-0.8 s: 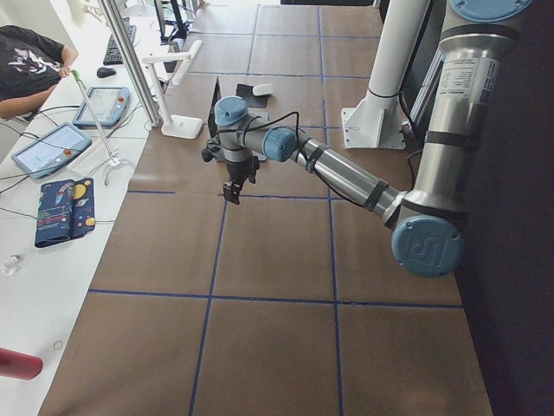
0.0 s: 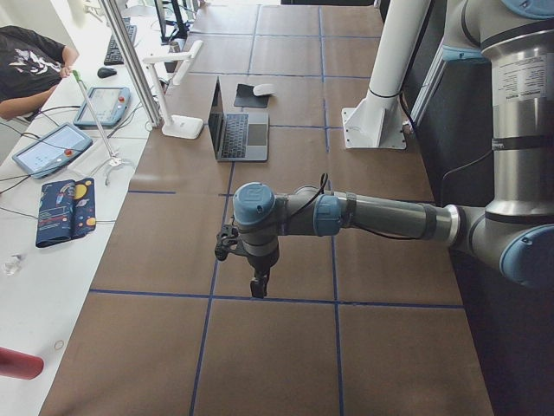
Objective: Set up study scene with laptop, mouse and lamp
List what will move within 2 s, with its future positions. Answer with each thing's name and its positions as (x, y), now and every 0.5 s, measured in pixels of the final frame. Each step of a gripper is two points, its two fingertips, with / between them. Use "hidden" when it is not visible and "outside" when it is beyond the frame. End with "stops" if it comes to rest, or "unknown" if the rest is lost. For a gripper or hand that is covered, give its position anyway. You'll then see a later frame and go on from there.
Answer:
robot's left gripper: (263, 293)/(272, 263) (283, 313)/(287, 282) stops

